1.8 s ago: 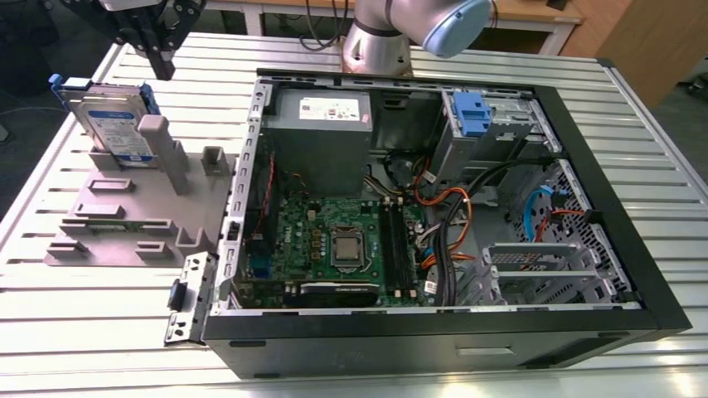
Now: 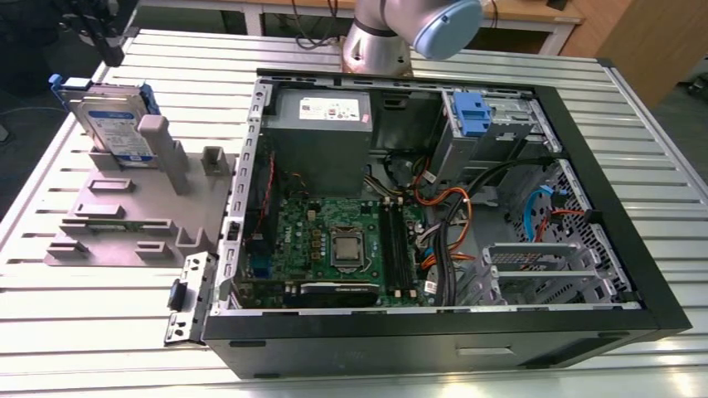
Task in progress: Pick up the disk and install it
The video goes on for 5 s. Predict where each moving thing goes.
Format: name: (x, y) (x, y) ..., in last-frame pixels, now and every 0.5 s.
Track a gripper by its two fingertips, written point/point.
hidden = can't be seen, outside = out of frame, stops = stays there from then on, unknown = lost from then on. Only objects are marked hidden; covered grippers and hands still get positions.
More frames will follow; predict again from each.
gripper: (120, 62)/(120, 62) (101, 61)/(101, 61) (83, 60)/(83, 60) (75, 61)/(75, 61) stops

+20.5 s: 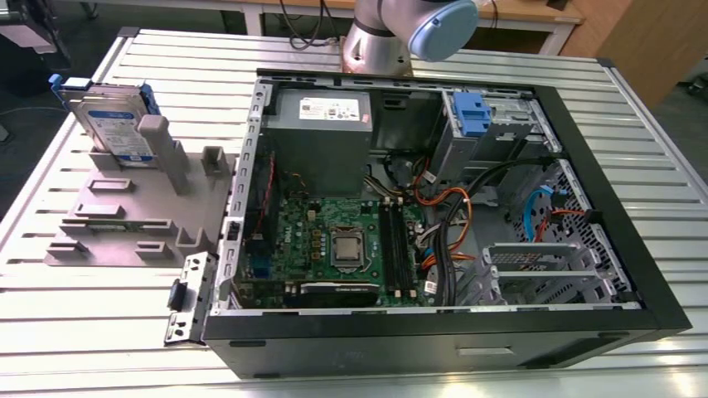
gripper: (63, 66)/(63, 66) (64, 67)/(64, 67) (65, 69)/(65, 69) (67, 67)/(65, 70) (70, 61)/(63, 77) (73, 61)/(63, 80) stops

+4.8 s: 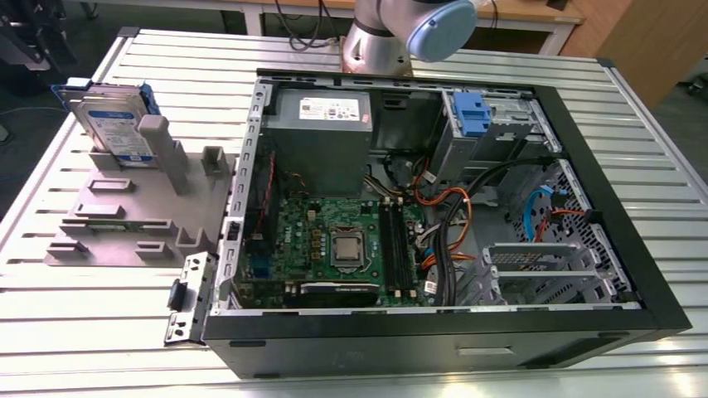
gripper: (69, 63)/(59, 82) (71, 66)/(61, 85) (75, 66)/(65, 85) (76, 67)/(66, 85) (77, 65)/(65, 87) (78, 66)/(66, 88) (80, 67)/(68, 89) (78, 70)/(65, 92) (81, 74)/(67, 96) (84, 79)/(70, 101) (87, 84)/(74, 106)

